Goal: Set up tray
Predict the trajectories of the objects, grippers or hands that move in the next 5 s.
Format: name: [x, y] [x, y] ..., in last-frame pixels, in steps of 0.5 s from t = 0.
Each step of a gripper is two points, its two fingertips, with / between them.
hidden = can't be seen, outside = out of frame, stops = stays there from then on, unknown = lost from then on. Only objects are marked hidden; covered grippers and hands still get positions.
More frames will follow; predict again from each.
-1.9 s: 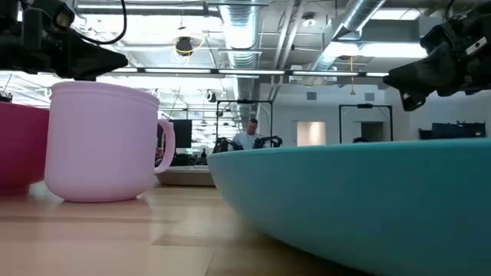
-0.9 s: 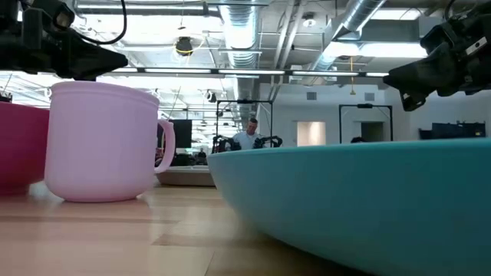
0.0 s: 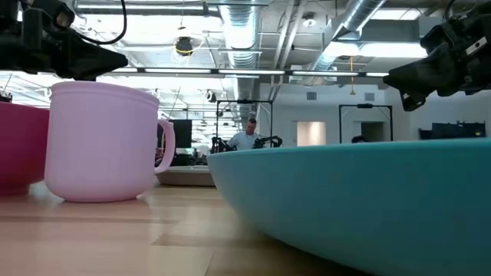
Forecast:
robot's left gripper: [127, 62]/[125, 60] [127, 62]/[125, 60] [127, 62]/[125, 60] [127, 62]/[125, 60] [127, 62]/[125, 60] [127, 62]/[125, 60] [127, 58]/[125, 57] [128, 51]/[127, 51] [128, 63]/[127, 61] [124, 44]/[121, 42] [128, 51]/[125, 46]
robot's right gripper: [388, 76]/[384, 80] [388, 76]/[384, 80] [388, 76]/[384, 80] [388, 76]/[384, 80] [388, 76]/[384, 80] [388, 76]/[384, 80] [388, 76]/[384, 80] [388, 76]/[384, 80] [388, 76]/[384, 80] [384, 71]/[380, 76] [389, 24]/[384, 29]

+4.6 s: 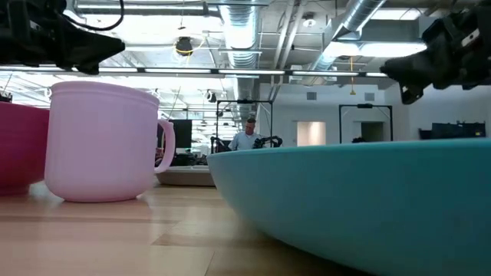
pink mug: [104, 142] [104, 142] [104, 142] [104, 142] [104, 142] [104, 142] [104, 142] [104, 141] [97, 137] [87, 135] [87, 135]
robot's left gripper: [124, 44]/[122, 42] [129, 50]/[125, 44] [128, 46]/[125, 36] [128, 45]/[125, 33] [127, 38]/[121, 25] [131, 49]/[124, 41] [151, 83]/[137, 70] [149, 102]/[134, 89] [138, 120]/[125, 110] [150, 96]/[139, 79] [123, 89]/[109, 66]
robot's right gripper: [384, 64]/[380, 68] [390, 22]/[385, 27] [393, 8]/[388, 15] outside [311, 30]/[310, 36] [289, 39]/[289, 44] [290, 42]/[290, 47] stops

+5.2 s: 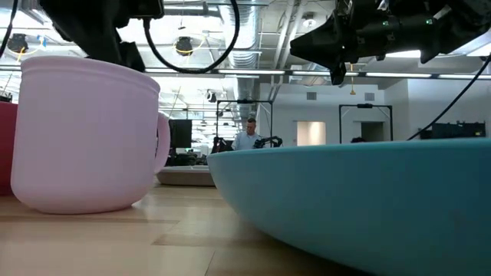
pink mug: [87, 135] [83, 133] [151, 99] [226, 66] [268, 95] [324, 129] [329, 153] [330, 155] [335, 158] stops
robot's left gripper: [133, 91]/[121, 72] [119, 126]/[101, 113] [133, 131]/[127, 128] [231, 63]/[231, 63] [266, 95]/[266, 95] [315, 130]/[316, 129] [322, 146]/[323, 146] [322, 146]/[325, 145] [322, 134]/[327, 133] [309, 102]/[313, 100] [270, 67]/[273, 64]
robot's right gripper: [290, 45]/[290, 50] [291, 49]/[291, 55] [291, 51]/[291, 57] [290, 47]/[290, 53] [326, 25]/[324, 31] [351, 40]/[351, 45] [360, 52]/[361, 55] [360, 52]/[361, 55] [360, 52]/[361, 55] [360, 56]/[361, 59] [360, 57]/[361, 60]

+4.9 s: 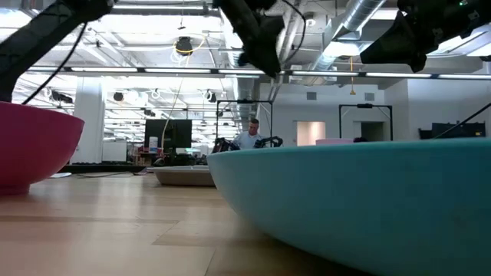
robot's left gripper: [275, 75]/[279, 72] [244, 58]/[246, 55] [232, 30]/[231, 28] [151, 20]/[150, 20] [162, 18]/[158, 12] [178, 51]/[176, 46] [189, 46]/[187, 40] [188, 45]/[186, 40] [189, 45]/[187, 41] [182, 56]/[179, 53] [182, 56]/[179, 53]

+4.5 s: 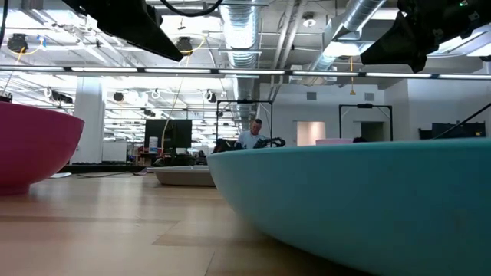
robot's left gripper: [182, 56]/[179, 53] [182, 56]/[179, 53] [185, 58]/[182, 56] [195, 62]/[194, 63] [194, 65]/[192, 65] stops
robot's right gripper: [361, 58]/[361, 61] [361, 58]/[361, 61] [361, 58]/[361, 61] [361, 58]/[361, 60] [358, 52]/[358, 54] [348, 12]/[349, 17] [341, 34]/[342, 38] [369, 93]/[370, 96] [433, 137]/[435, 140] [469, 166]/[471, 167] [489, 181]/[489, 180]

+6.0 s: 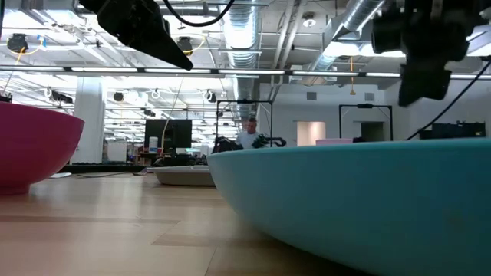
shallow teal dish: [445, 207] [445, 207] [445, 207] [440, 200] [424, 194] [393, 194] [350, 176] [307, 159] [292, 156] [296, 163] [300, 169]
robot's right gripper: [401, 96]/[401, 102] [429, 136]/[426, 143] [400, 150]/[398, 155] [402, 154]/[401, 159] [416, 196]/[414, 199] [370, 176]/[370, 176] [312, 139]/[312, 139] [317, 140]/[317, 140] [313, 131]/[313, 131] [337, 155]/[339, 155] [363, 168]/[369, 165]

